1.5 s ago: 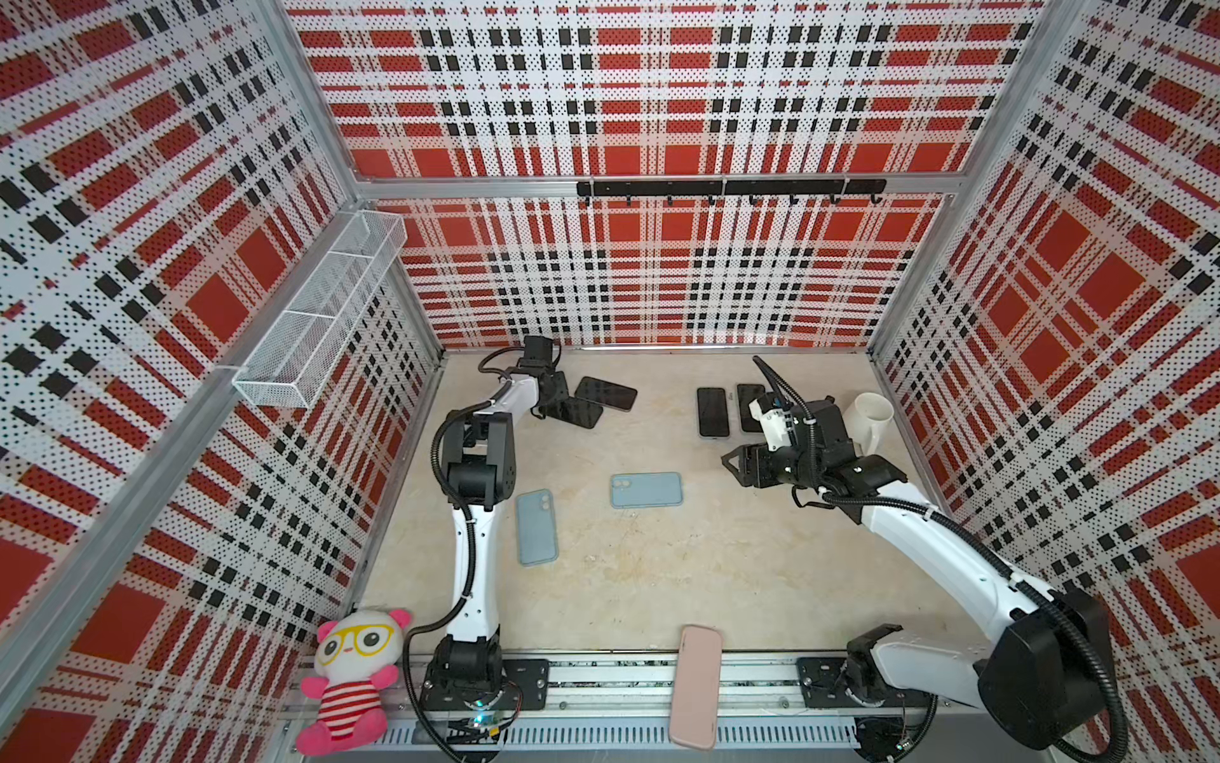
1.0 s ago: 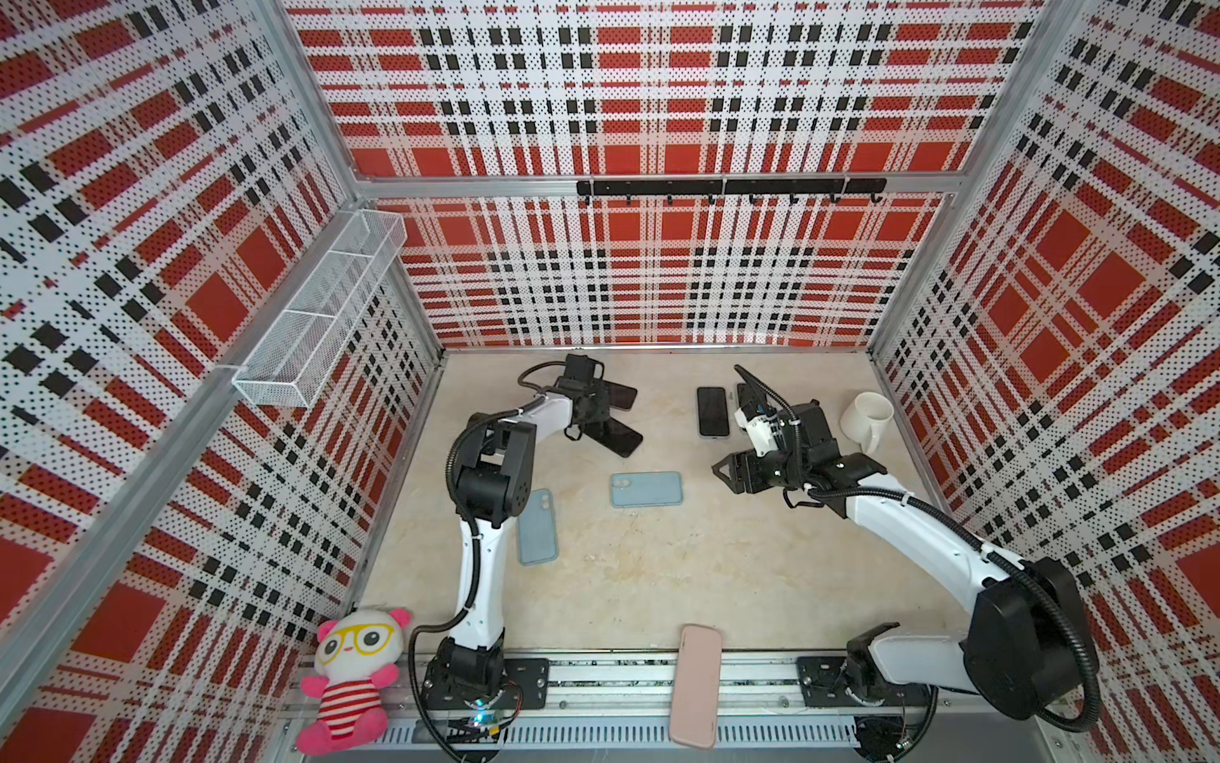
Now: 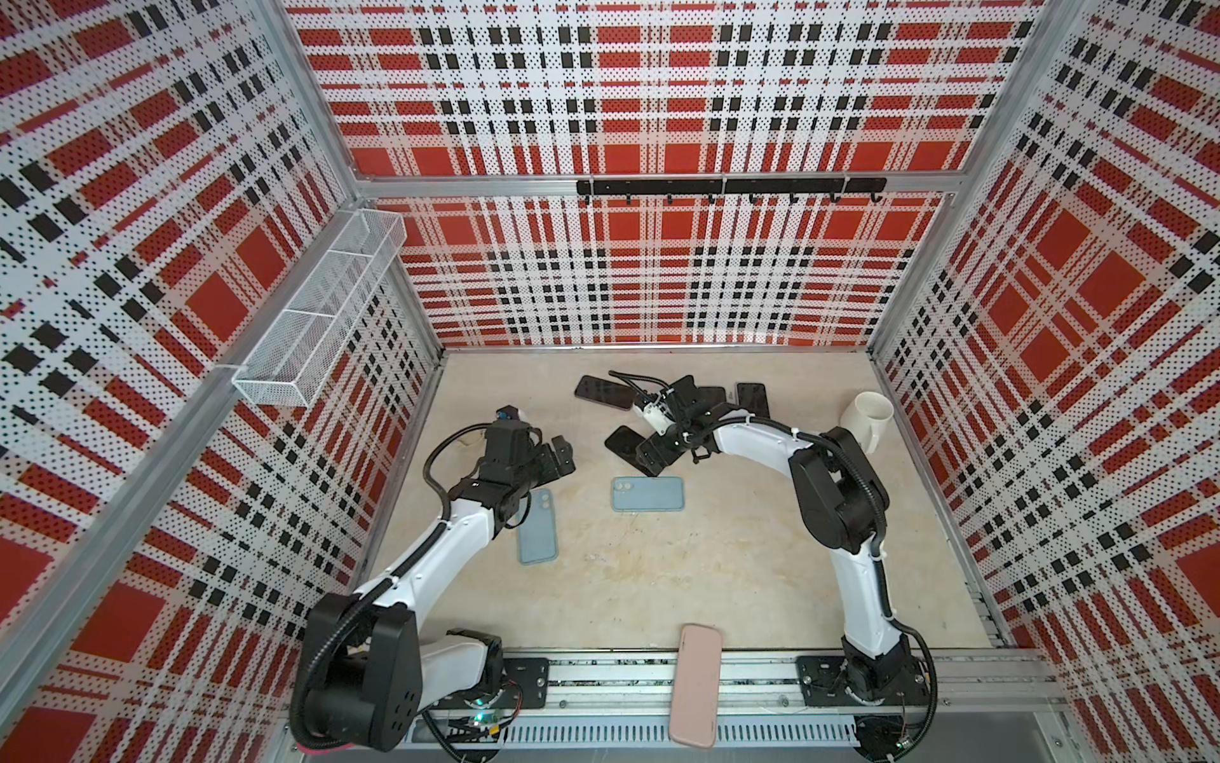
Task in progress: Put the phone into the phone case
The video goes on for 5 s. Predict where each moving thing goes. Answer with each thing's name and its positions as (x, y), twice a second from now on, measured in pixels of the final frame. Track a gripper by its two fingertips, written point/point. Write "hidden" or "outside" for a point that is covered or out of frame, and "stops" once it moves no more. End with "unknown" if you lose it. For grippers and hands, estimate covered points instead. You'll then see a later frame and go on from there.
black phone: (635, 450) (638, 448) (642, 446) (661, 443) (697, 442) (707, 456) (699, 465) (689, 465) (682, 460) (690, 459) (700, 467)
robot's left gripper: (528, 464)/(570, 448) (520, 462)/(561, 446) (523, 463)/(564, 447) (529, 449)/(569, 435) (562, 446)/(593, 430) (584, 441)/(612, 426) (639, 461)/(659, 448) (671, 462)/(677, 457) (676, 457)/(677, 456) (688, 442)/(691, 442) (699, 457)/(701, 457)
robot's right gripper: (638, 460)/(667, 435) (628, 466)/(654, 441) (633, 464)/(654, 444) (652, 438)/(678, 423) (687, 450)/(718, 442) (695, 464)/(726, 455) (687, 474)/(716, 468) (671, 473)/(701, 469) (686, 463)/(723, 458) (735, 444)/(749, 444) (725, 446)/(733, 446)

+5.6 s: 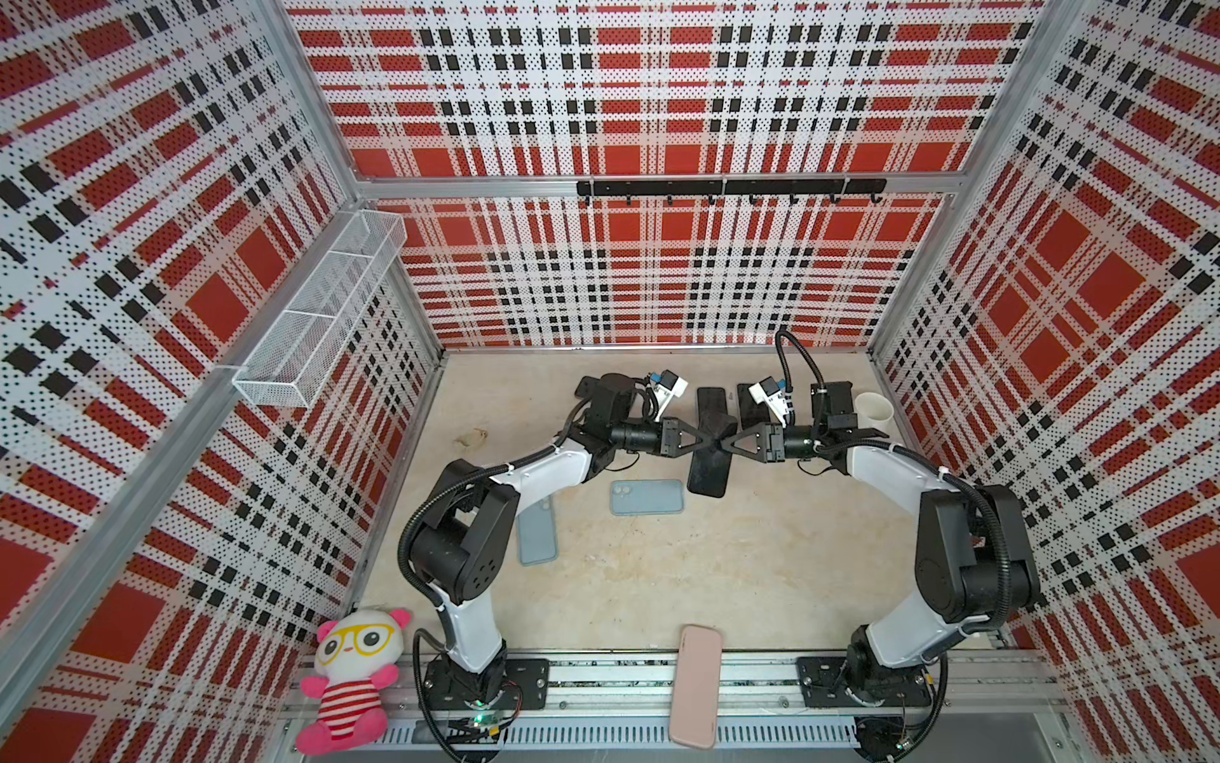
black phone: (711, 458) (711, 440) (711, 422) (711, 404) (700, 412) (700, 411) (701, 413) (701, 417) (696, 434) (691, 455) (705, 465)
robot's left gripper: (709, 441)/(711, 441) (712, 437)/(714, 438) (711, 425)/(714, 426) (659, 398)/(681, 403) (640, 440)/(656, 435) (662, 435)/(670, 430) (681, 430)/(683, 427) (681, 424)/(681, 423) (676, 430)/(678, 429) (675, 456)/(678, 456) (688, 458)/(690, 458)
robot's right gripper: (724, 444)/(725, 444) (721, 436)/(720, 436) (721, 419)/(720, 419) (720, 387)/(719, 388) (714, 401)/(714, 402) (720, 399)/(720, 401) (718, 402)/(717, 403) (713, 404)/(712, 410) (753, 424)/(768, 435) (745, 457)/(751, 463) (732, 459)/(734, 462)

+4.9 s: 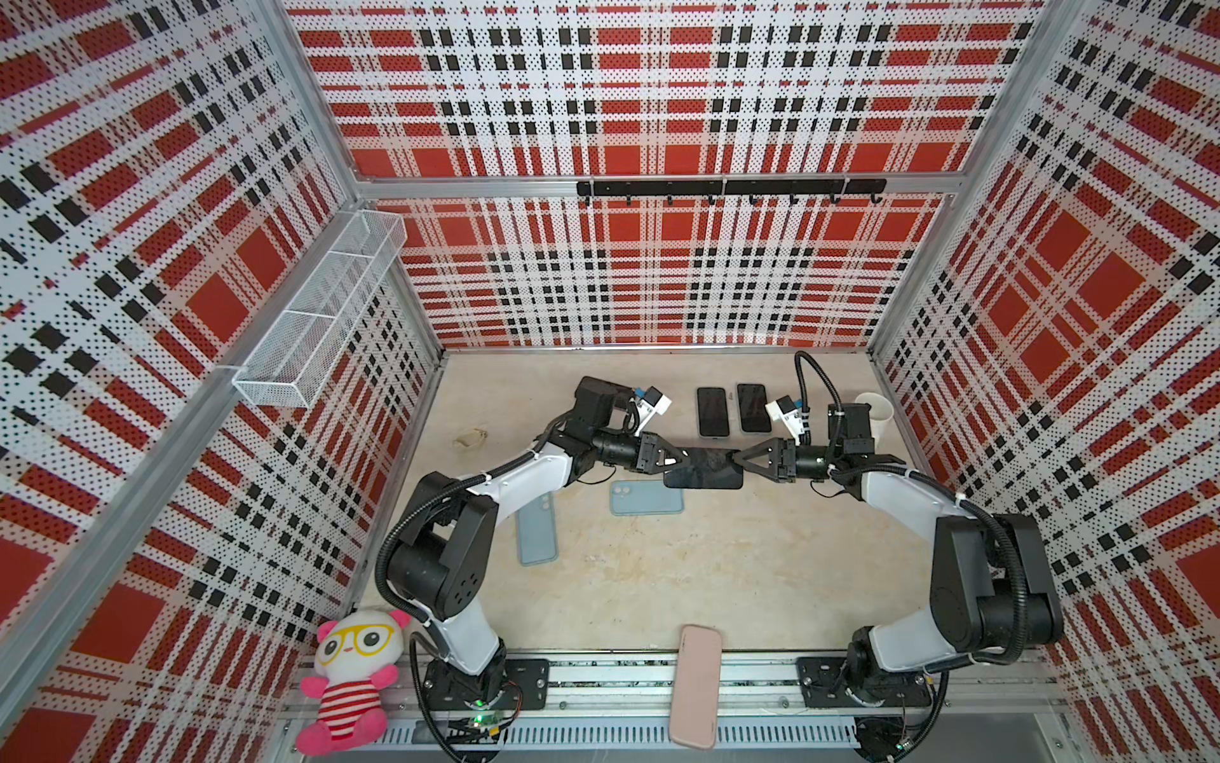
black phone: (703, 467) (709, 456) (711, 456) (701, 437) (688, 448) (680, 475) (675, 488) (671, 492) (667, 490) stops
robot's left gripper: (687, 462)/(689, 462) (692, 453)/(693, 453) (691, 454)/(692, 454) (638, 413)/(655, 410) (589, 467)/(607, 458) (604, 484)/(622, 479) (611, 492)/(626, 489) (614, 496)/(626, 493) (619, 498)/(628, 495) stops
robot's right gripper: (735, 458)/(738, 462) (729, 460)/(728, 463) (727, 450)/(726, 451) (720, 428)/(719, 429) (704, 442)/(705, 443) (690, 476)/(691, 478) (688, 482)/(689, 483) (680, 486)/(682, 487) (678, 485)/(680, 487) (673, 489)/(674, 491) (668, 494)/(679, 500)

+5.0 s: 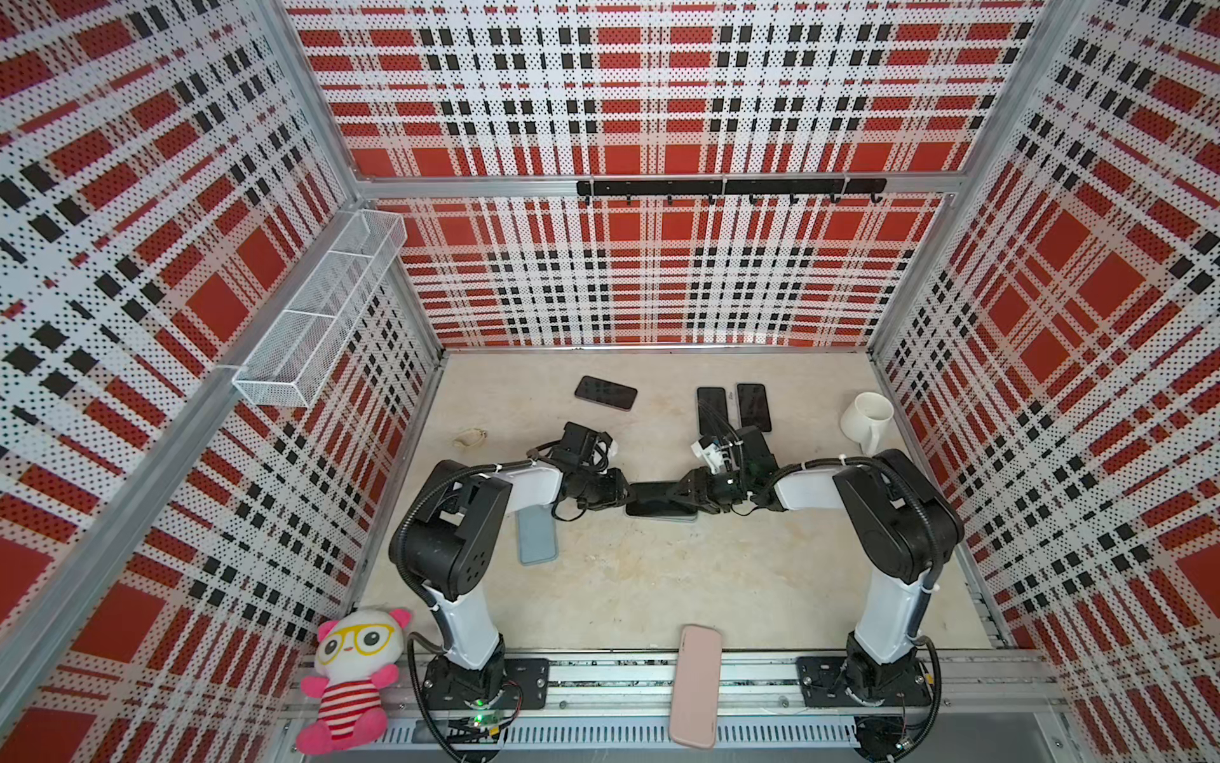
robot's right gripper: (668, 494)/(679, 500) (686, 487)/(700, 489) (701, 511)/(706, 512) (698, 504)/(707, 505) (694, 512)/(701, 513) (692, 511)/(696, 512) (693, 513)/(696, 513) (693, 505)/(696, 505) (695, 512)/(701, 512) stops

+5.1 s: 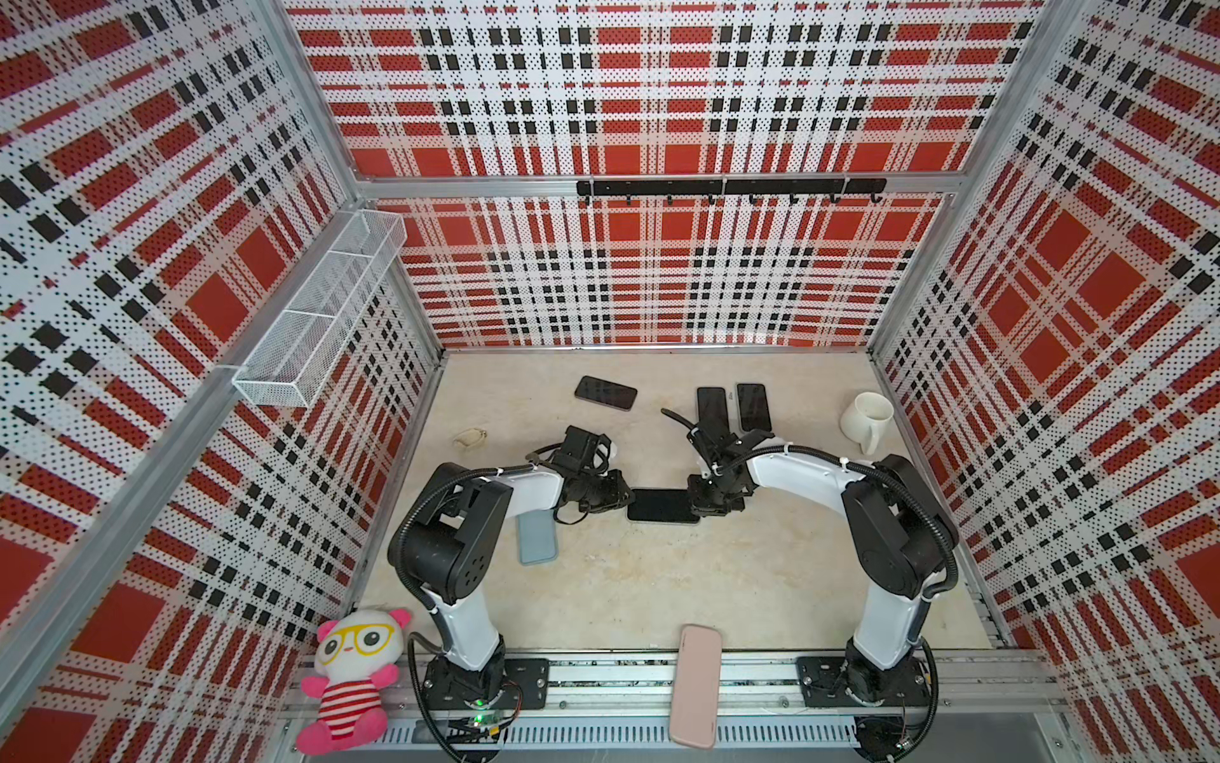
robot's right gripper: (697, 519)/(701, 520) (696, 520)/(700, 520) (697, 521)/(700, 521) (706, 495)/(714, 496) (703, 514)/(711, 515) (696, 515)/(701, 516) (700, 522)/(702, 523) (699, 524)/(701, 524) (706, 501)/(714, 501) (704, 501)/(711, 501) (698, 499)/(704, 498)

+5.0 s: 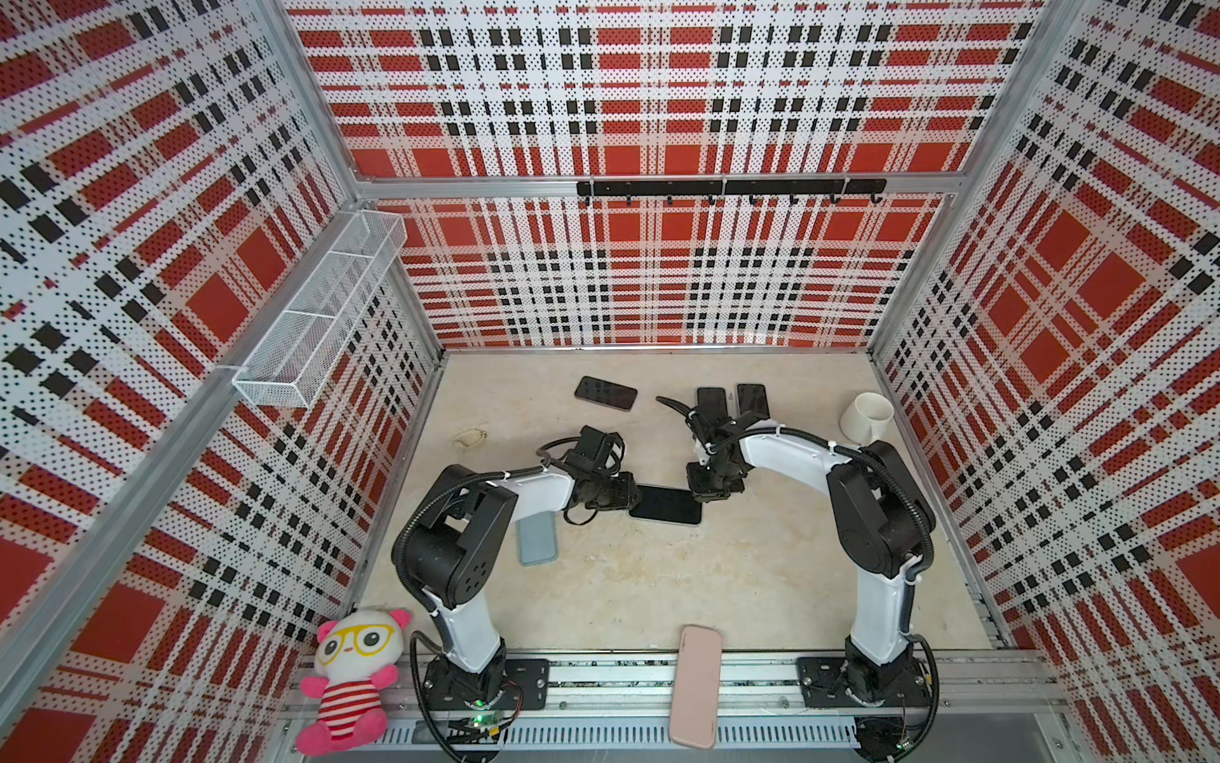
robot's left gripper: (630, 499)/(642, 498) (630, 499)/(641, 498) (630, 498)/(641, 497) (630, 497)/(640, 497) (629, 498)/(640, 497) (628, 497)/(639, 496) (618, 479)/(632, 477) (554, 443)/(596, 436) (531, 436)/(575, 433) stops
robot's right gripper: (698, 499)/(704, 498) (699, 504)/(704, 503) (698, 501)/(703, 500) (706, 488)/(716, 486) (699, 496)/(708, 494) (694, 502)/(703, 501) (693, 500)/(704, 498) (687, 506)/(717, 475) (677, 513)/(690, 473) (670, 530)/(678, 489) (668, 523)/(677, 491)

